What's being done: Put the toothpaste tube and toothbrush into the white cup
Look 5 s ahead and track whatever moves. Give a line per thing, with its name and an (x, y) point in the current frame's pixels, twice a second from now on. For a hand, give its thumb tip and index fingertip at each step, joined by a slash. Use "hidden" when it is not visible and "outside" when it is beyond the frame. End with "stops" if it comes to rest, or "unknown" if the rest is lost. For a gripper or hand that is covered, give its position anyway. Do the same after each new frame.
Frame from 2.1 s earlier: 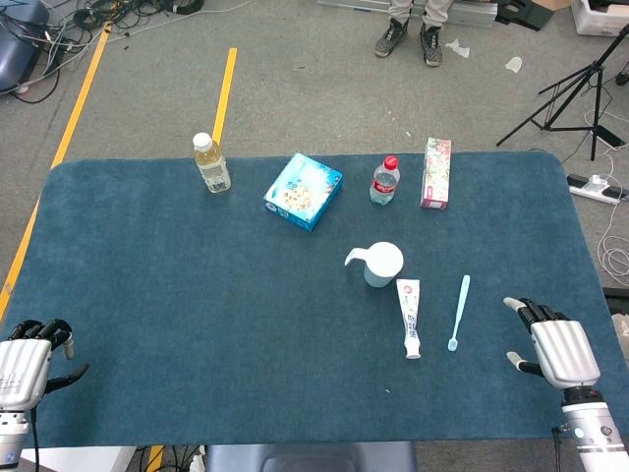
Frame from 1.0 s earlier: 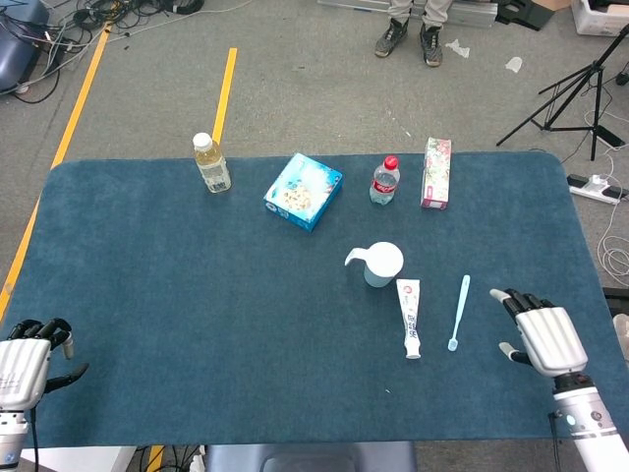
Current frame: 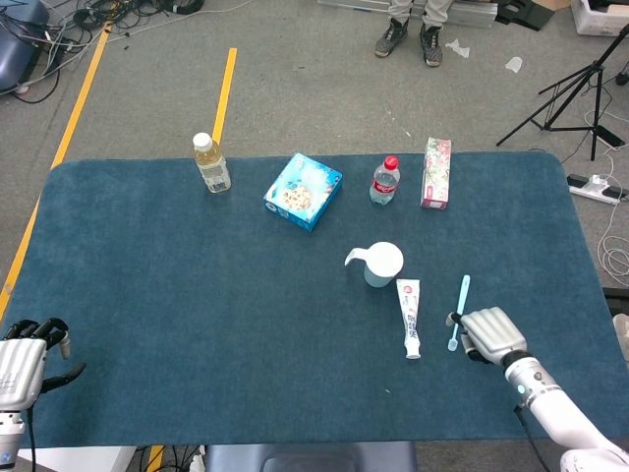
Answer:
white toothpaste tube: (410, 318) (410, 318) (409, 329) (409, 329) (409, 329) (409, 329) (409, 329) (408, 329) (406, 328) (399, 322) (381, 318)
left robot hand: (85, 364)/(66, 357) (82, 364)/(63, 356) (76, 362)/(57, 355) (75, 361)/(56, 356) (76, 362)/(56, 356) (76, 362)/(55, 356) (77, 363)/(56, 357) (74, 362)/(54, 356) (74, 361)/(52, 356) (72, 359)/(50, 355) (69, 359)/(47, 354)
right robot hand: (464, 336)/(448, 324) (440, 342)/(426, 333) (412, 346)/(396, 340) (410, 341)/(395, 325) (411, 335)/(398, 310) (408, 332)/(400, 307) (404, 330)/(401, 310) (398, 329)/(397, 312) (392, 325)/(392, 311) (390, 321)/(391, 308) (377, 321)/(377, 301)

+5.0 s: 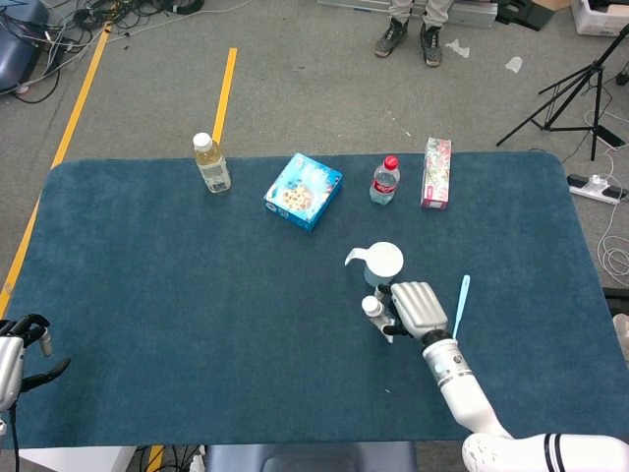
white toothpaste tube: (381, 318) (361, 294) (357, 264) (385, 239) (396, 240) (395, 248) (394, 254) (392, 258) (389, 259) (380, 257) (374, 257)
right robot hand: (377, 321)/(377, 301) (361, 301)/(363, 278) (358, 270)/(358, 248) (386, 244)/(389, 219) (396, 245)/(400, 222) (395, 253)/(400, 230) (395, 258)/(401, 236) (393, 261)/(399, 240) (390, 263)/(396, 241) (389, 264)/(392, 240) (407, 269)/(407, 247)

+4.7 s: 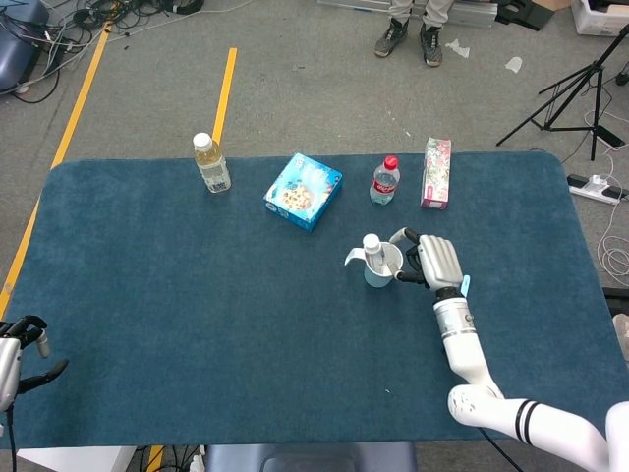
right robot hand: (389, 264)/(391, 241) (419, 273)/(418, 251) (459, 298)/(450, 279) (498, 338)/(483, 323) (506, 356)/(491, 342) (492, 357)/(477, 344) (471, 354)/(456, 341) (444, 348)/(429, 336) (443, 337)/(429, 319) (465, 325)/(455, 304) (469, 320)/(462, 300)

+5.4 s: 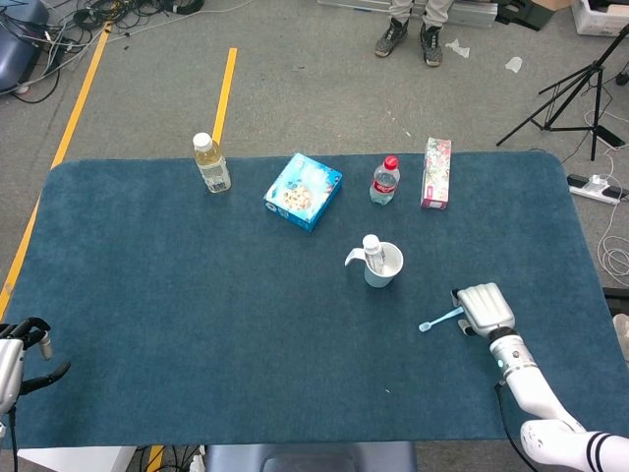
light blue toothbrush: (455, 313) (455, 313) (455, 313) (454, 313) (449, 312) (438, 305) (420, 289) (413, 269) (406, 253) (398, 247) (397, 250)
right robot hand: (460, 321)/(455, 304) (455, 321)/(450, 307) (450, 320)/(447, 309) (448, 318)/(446, 310) (443, 315)/(442, 308) (431, 309)/(430, 301) (408, 293)/(406, 283) (407, 272)/(406, 260) (403, 257)/(401, 247) (398, 252)/(394, 243) (397, 254)/(394, 245)

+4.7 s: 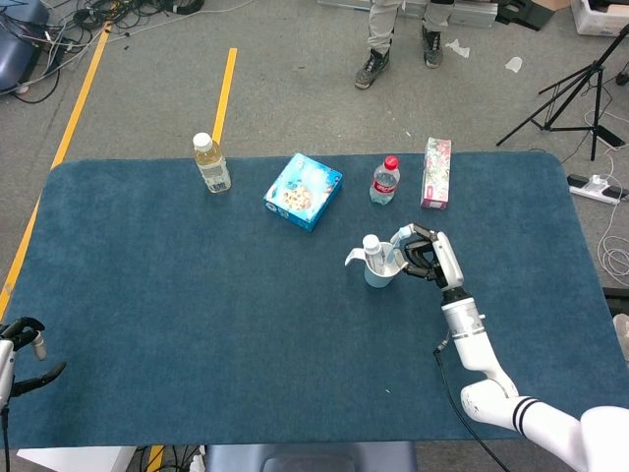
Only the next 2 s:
light blue toothbrush: (396, 247) (397, 252) (394, 263) (380, 271) (380, 272)
right robot hand: (396, 252)/(392, 243) (398, 255)/(395, 247) (402, 257)/(399, 248) (411, 263)/(411, 254) (456, 276)/(455, 258)

